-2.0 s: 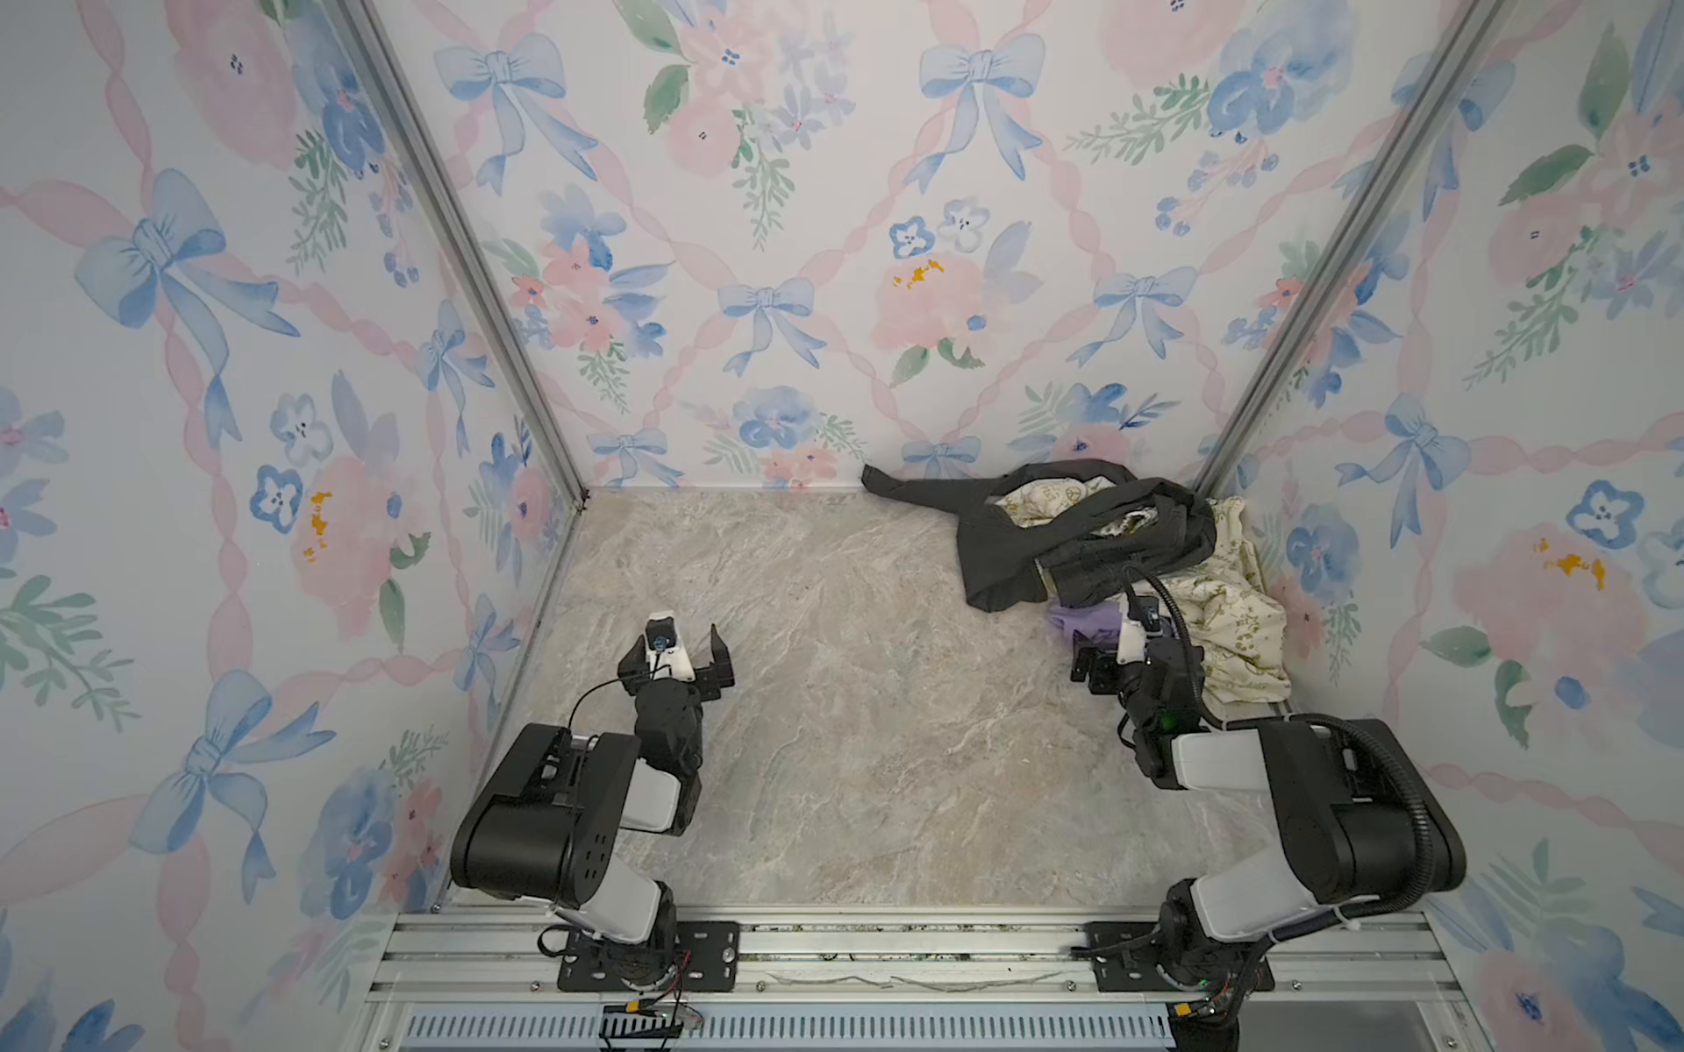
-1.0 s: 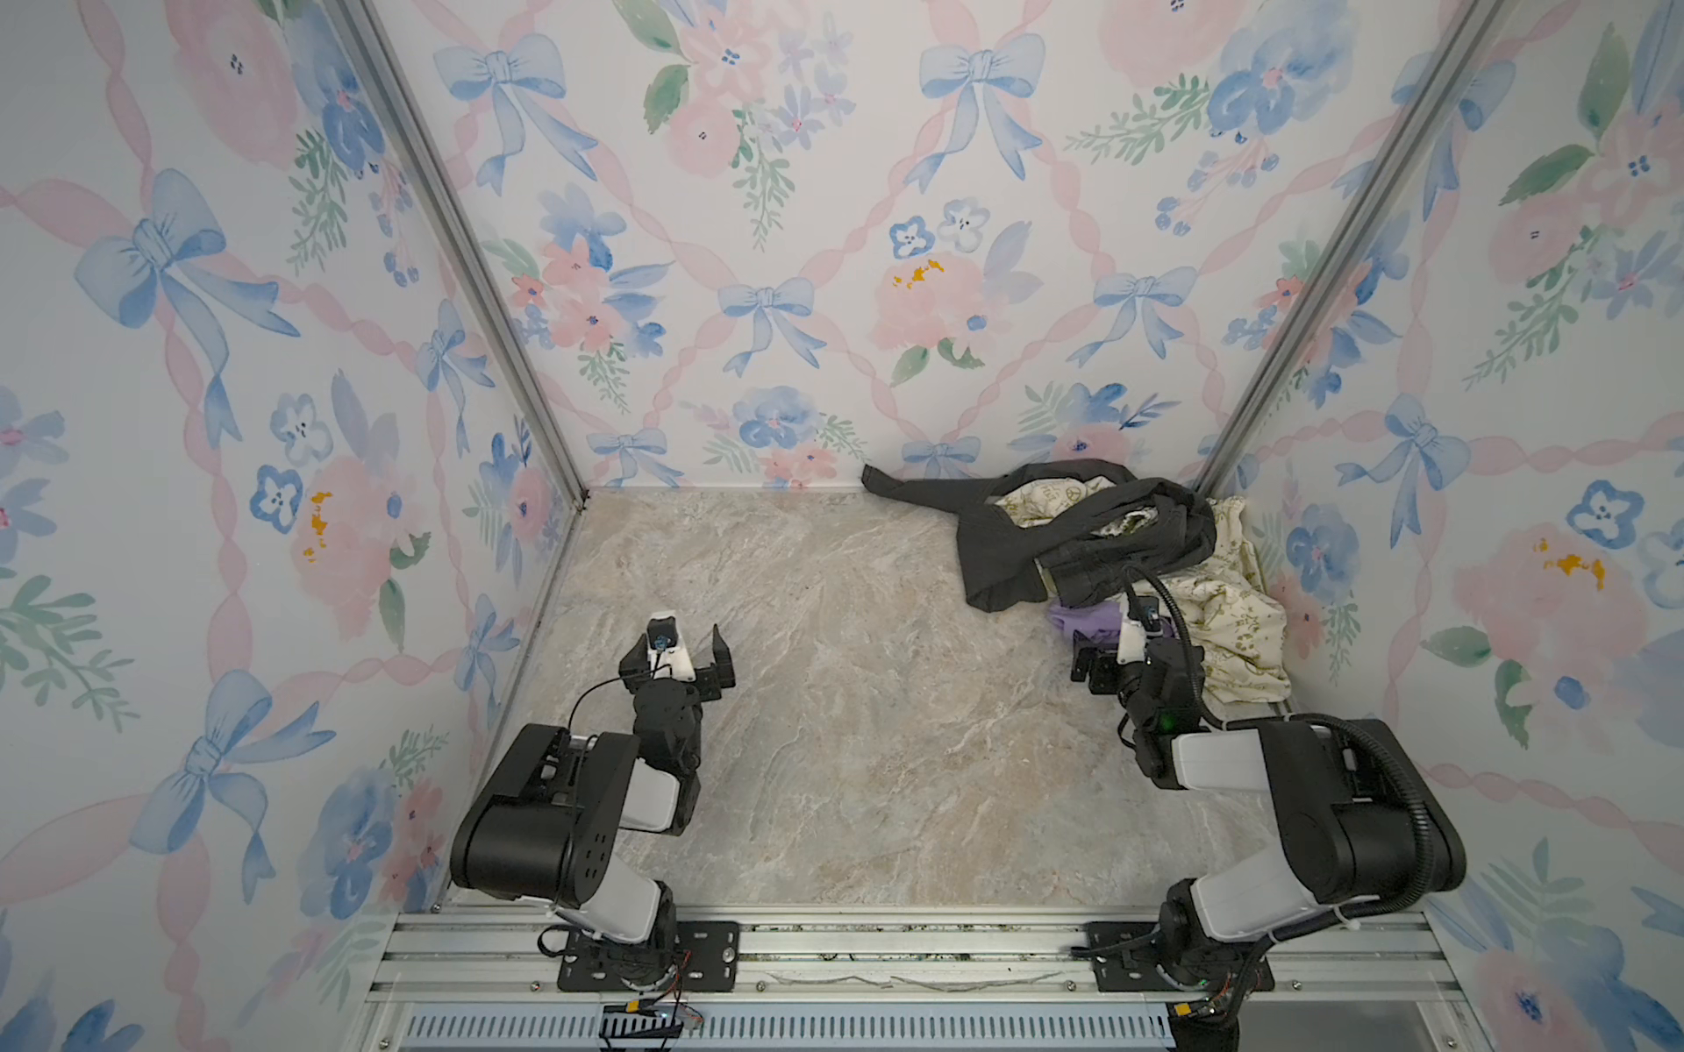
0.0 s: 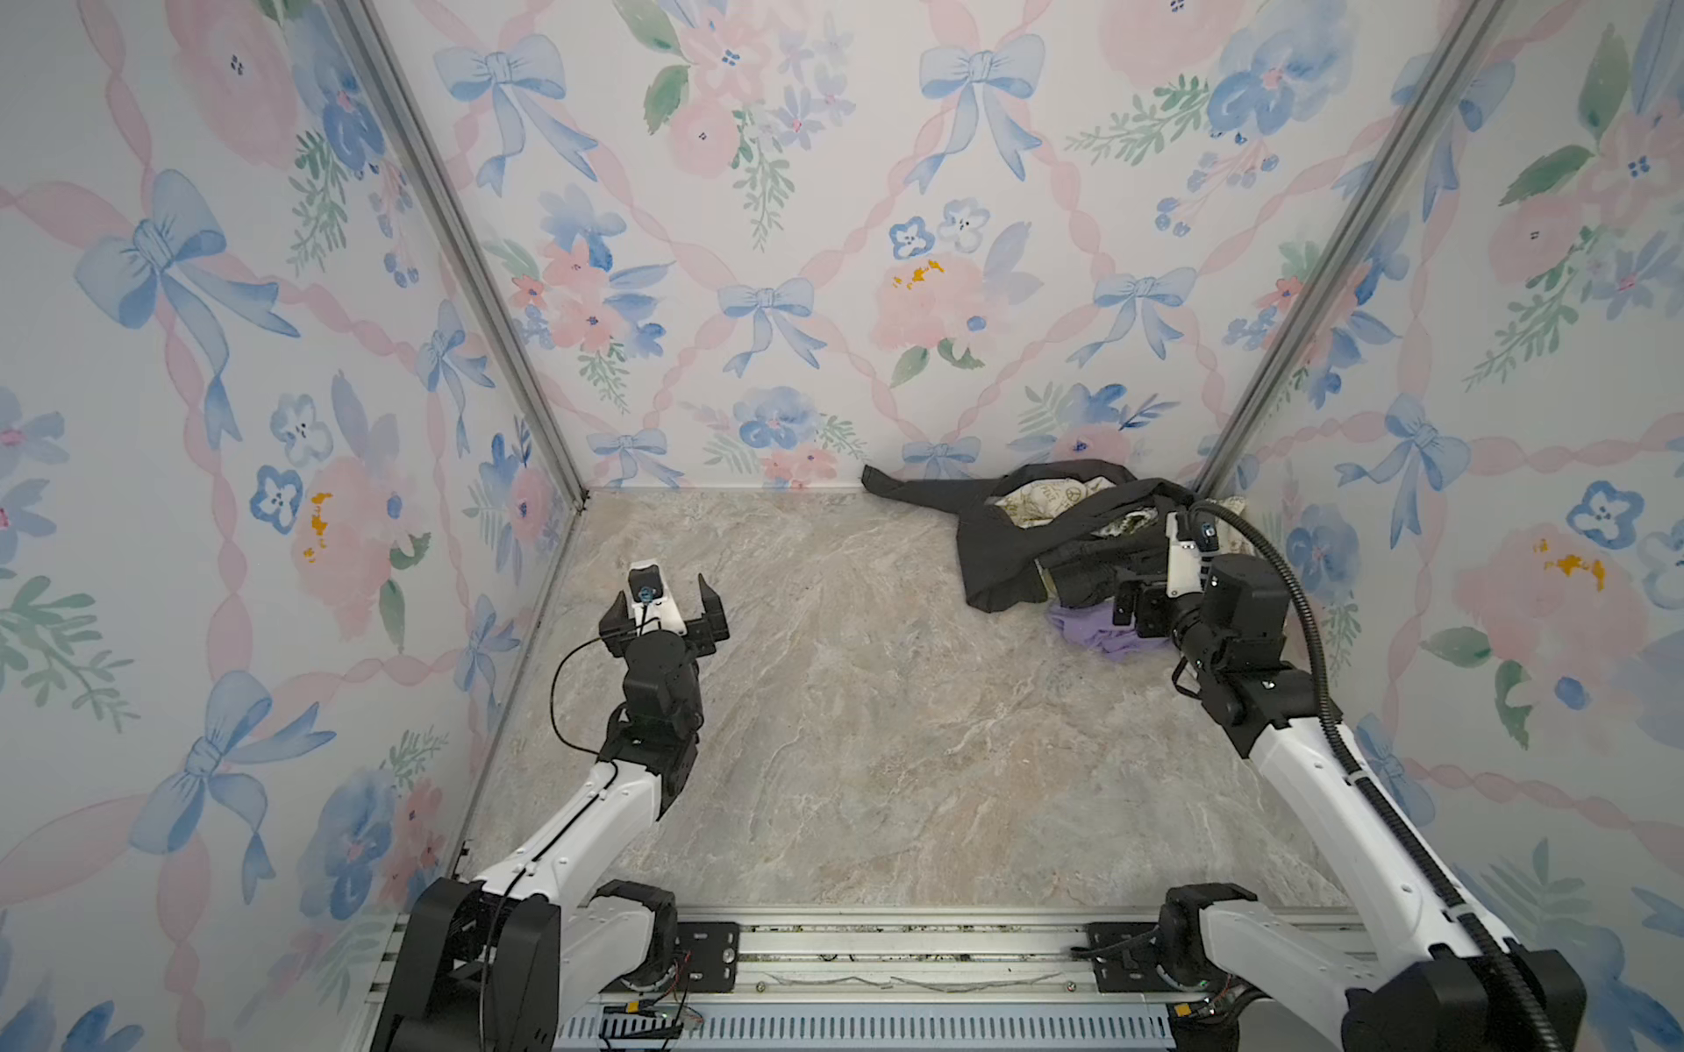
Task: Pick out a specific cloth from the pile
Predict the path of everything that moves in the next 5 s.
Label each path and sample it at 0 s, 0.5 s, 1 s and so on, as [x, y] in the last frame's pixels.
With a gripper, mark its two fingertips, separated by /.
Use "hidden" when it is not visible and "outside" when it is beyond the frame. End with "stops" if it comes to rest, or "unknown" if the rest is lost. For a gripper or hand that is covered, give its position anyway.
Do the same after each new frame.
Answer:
purple cloth: [1110, 621] [1110, 621] [1110, 621] [1110, 621] [1110, 621] [1115, 611] [1110, 605] [1108, 593] [1086, 550] [1052, 527] [992, 518]
robot's left gripper: [626, 593]/[700, 578] [665, 575]/[736, 572] [692, 569]/[762, 572] [703, 569]/[771, 575] [709, 567]/[778, 574] [726, 561]/[794, 573] [741, 546]/[808, 562] [753, 543]/[821, 562] [766, 523]/[835, 547] [779, 493]/[848, 522] [804, 472]/[869, 510]
robot's right gripper: [1118, 571]/[1195, 567] [1163, 573]/[1233, 597] [1088, 605]/[1131, 631] [1087, 619]/[1103, 635] [1097, 614]/[1098, 616] [1119, 575]/[1120, 576] [1140, 547]/[1141, 548] [1150, 509]/[1152, 510] [1140, 455]/[1142, 456] [1101, 405]/[1103, 405] [1002, 401]/[1004, 400]

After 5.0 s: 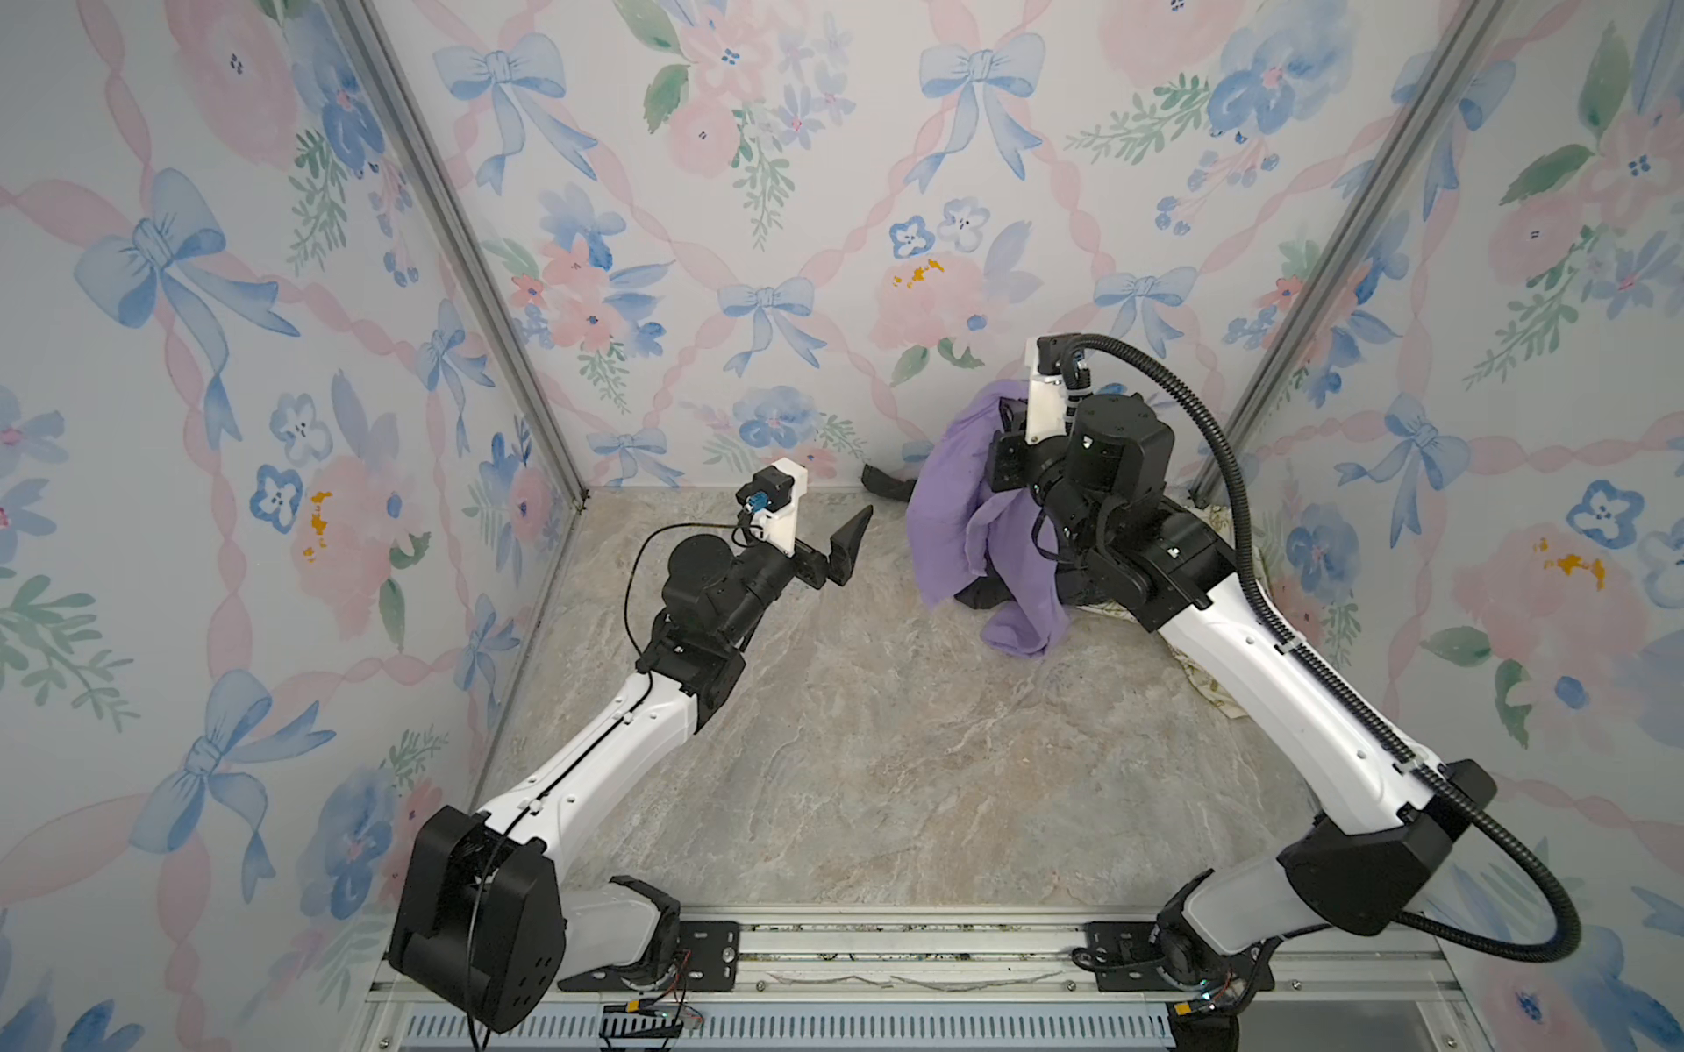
purple cloth: [992, 518] [958, 521] [947, 526] [940, 541] [900, 545] [824, 520] [708, 489] [747, 445] [745, 493] [764, 554] [762, 578]
robot's left gripper: [804, 472]/[869, 510] [839, 458]/[888, 495] [861, 463]/[901, 495] [887, 472]/[889, 473] [855, 410]/[857, 411] [772, 319]/[775, 320] [692, 253]/[695, 254] [691, 206]/[694, 206] [684, 324]/[686, 324] [710, 501]/[712, 501] [699, 606]/[701, 606]
robot's right gripper: [1002, 401]/[1004, 400] [940, 408]/[942, 407] [923, 416]/[925, 415] [915, 427]/[933, 422] [929, 452]/[987, 436] [956, 436]/[1028, 421] [936, 434]/[1008, 421] [968, 418]/[1040, 410] [960, 418]/[1029, 411] [956, 420]/[1021, 416] [955, 457]/[1018, 453]

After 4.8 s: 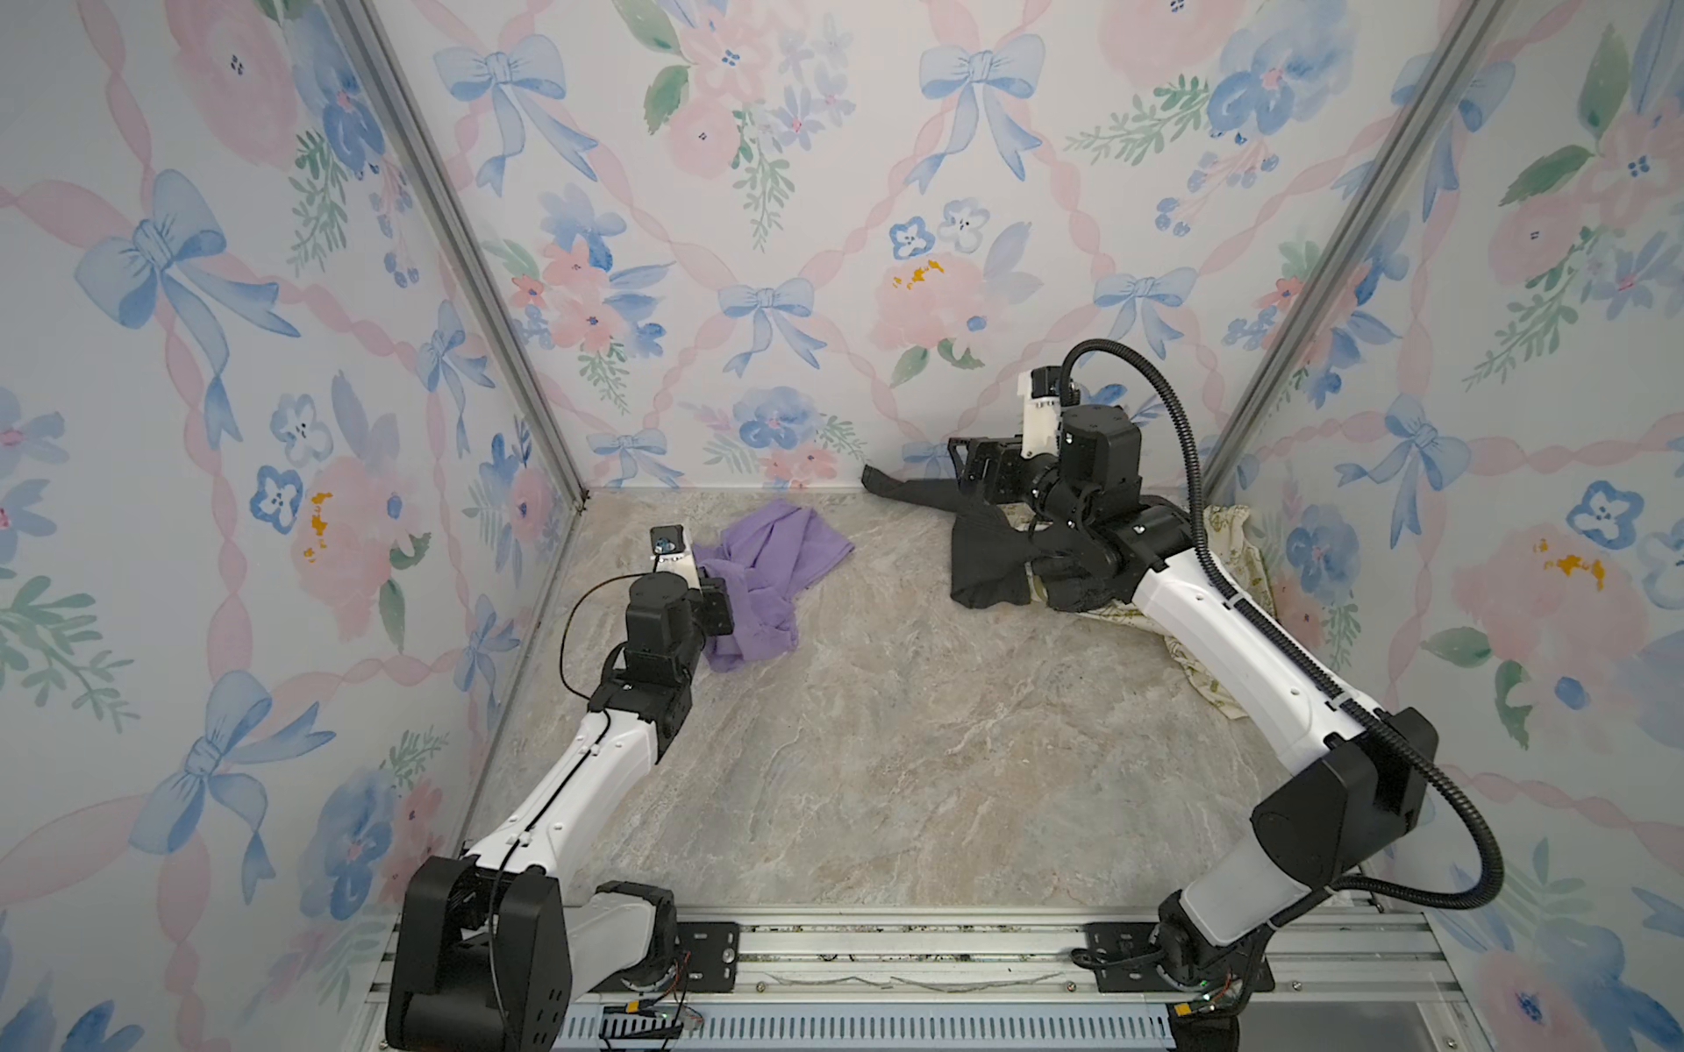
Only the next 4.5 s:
purple cloth: [763, 573] [760, 584] [759, 605] stops
robot's left gripper: [701, 570]/[704, 570] [691, 640]/[719, 635] [656, 633]/[720, 620] [632, 578]/[708, 569] [623, 607]/[691, 591] [621, 618]/[687, 602] [632, 630]/[695, 615] [639, 629]/[701, 616] [642, 639]/[705, 629] [661, 637]/[726, 636]
robot's right gripper: [951, 441]/[1014, 438] [959, 457]/[1023, 453] [959, 459]/[1022, 455] [970, 481]/[1035, 476] [1060, 570]/[1128, 572] [1095, 637]/[1164, 642] [1089, 633]/[1154, 638] stops

